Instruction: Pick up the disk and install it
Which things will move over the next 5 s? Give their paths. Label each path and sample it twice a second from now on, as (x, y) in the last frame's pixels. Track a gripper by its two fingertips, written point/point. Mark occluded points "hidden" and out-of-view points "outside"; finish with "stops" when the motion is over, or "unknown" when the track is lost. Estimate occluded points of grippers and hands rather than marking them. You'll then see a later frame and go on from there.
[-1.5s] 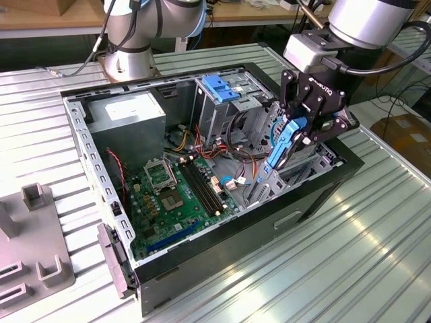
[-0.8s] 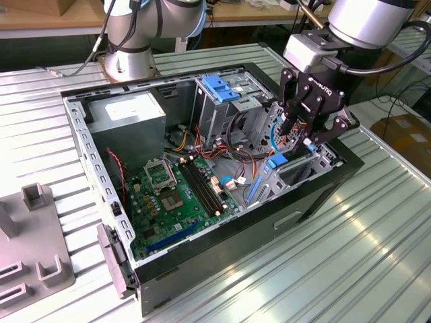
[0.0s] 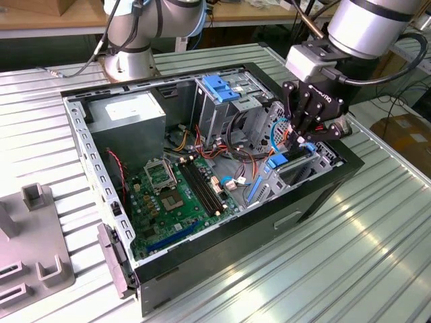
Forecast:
gripper: (290, 143)/(294, 147) (297, 146)/(297, 146) (297, 147)/(297, 147) (297, 147)/(297, 147) (297, 147)/(297, 147) (303, 144)/(303, 144) (307, 143)/(307, 143) (309, 142)/(309, 142) (311, 140)/(311, 140) (312, 140)/(312, 140) (316, 138)/(316, 138)

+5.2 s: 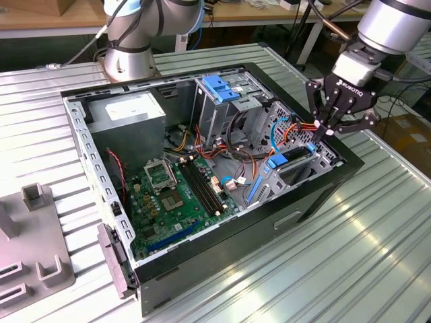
gripper: (318, 137)/(318, 137) (321, 136)/(321, 136) (322, 136)/(322, 136) (322, 136)/(322, 136) (322, 132)/(322, 132) (315, 124)/(315, 124) (315, 122)/(316, 123) (318, 118)/(319, 118) (321, 114)/(321, 114) stops

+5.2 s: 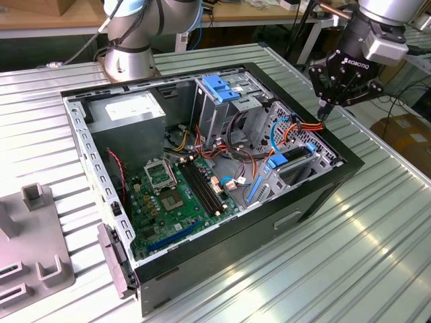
gripper: (322, 115)/(322, 115) (321, 116)/(324, 117) (322, 117)/(329, 119) (317, 122)/(330, 124) (322, 123)/(325, 124) (325, 120)/(328, 120) (324, 120)/(327, 120) (322, 121)/(326, 121) (321, 121)/(324, 122) (319, 122)/(323, 123) (316, 123)/(319, 124)

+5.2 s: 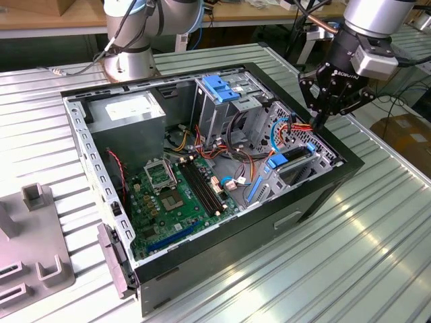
black power connector with coloured wires: (314, 127) (314, 127) (314, 127) (313, 128) (312, 129) (311, 130) (310, 131) (309, 132) stops
gripper: (314, 124)/(318, 125) (314, 124)/(318, 125) (314, 124)/(317, 125) (314, 124)/(317, 125) (313, 125)/(317, 126) (312, 127)/(316, 128) (311, 128)/(315, 129) (311, 128)/(314, 130) stops

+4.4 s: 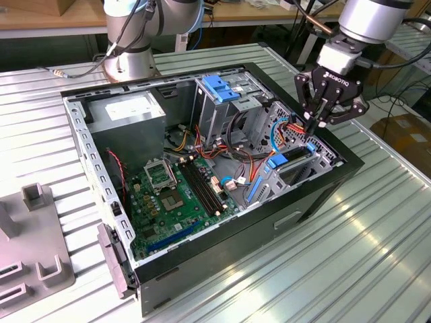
black power connector with coloured wires: (306, 133) (306, 133) (305, 133) (304, 133) (302, 134) (301, 135) (298, 137) stops
gripper: (309, 129)/(312, 131) (308, 129)/(311, 131) (308, 129)/(311, 131) (308, 130)/(311, 132) (307, 130)/(309, 132) (304, 132)/(307, 134) (301, 133)/(303, 135) stops

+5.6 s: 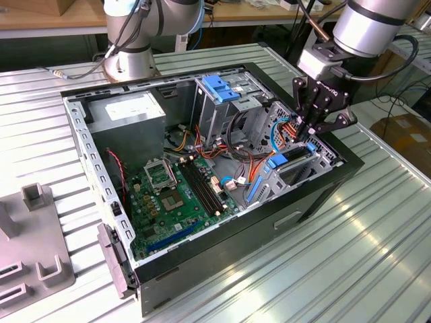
black power connector with coloured wires: (297, 139) (297, 140) (297, 144) stops
gripper: (301, 134)/(304, 136) (302, 137)/(305, 140) (301, 140)/(303, 143) (301, 141)/(303, 143) (301, 141)/(304, 144) stops

